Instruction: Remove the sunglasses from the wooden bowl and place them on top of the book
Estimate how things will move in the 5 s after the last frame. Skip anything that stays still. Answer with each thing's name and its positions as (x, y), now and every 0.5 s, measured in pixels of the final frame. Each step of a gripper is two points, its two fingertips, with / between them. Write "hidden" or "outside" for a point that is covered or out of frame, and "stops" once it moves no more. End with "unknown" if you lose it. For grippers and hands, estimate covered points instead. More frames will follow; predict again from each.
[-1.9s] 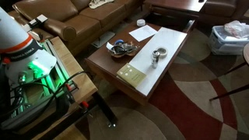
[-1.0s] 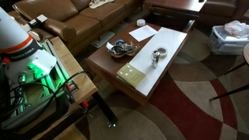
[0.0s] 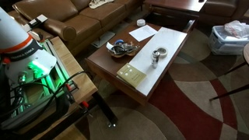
gripper: outside outside outside (109, 9)/(107, 1) (106, 16)/(106, 7) (112, 18)/(113, 9) (118, 34)/(120, 25) (120, 45)/(123, 37) (120, 45)/(122, 37) (116, 50)/(118, 43) (117, 47)/(118, 42)

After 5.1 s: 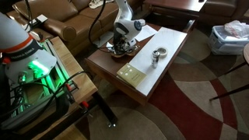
gripper: (118, 47)/(119, 42) (120, 47)/(120, 44) (121, 46)/(121, 46) (124, 46)/(124, 46) (121, 45)/(121, 43) (119, 48)/(122, 41) (118, 53)/(124, 46) (117, 52)/(122, 46) (121, 51)/(122, 49) stops

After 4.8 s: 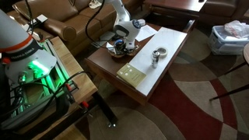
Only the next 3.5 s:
black sunglasses: (121, 47) (125, 47) (131, 47) (137, 52) (140, 59) (139, 67) (137, 72) (136, 73)
gripper: (122, 51)/(122, 51) (126, 49)/(127, 48) (128, 47)/(128, 47) (135, 55)/(135, 55) (136, 58)/(136, 58) (135, 69)/(136, 69) (131, 73)/(132, 73) (128, 71)/(136, 70)

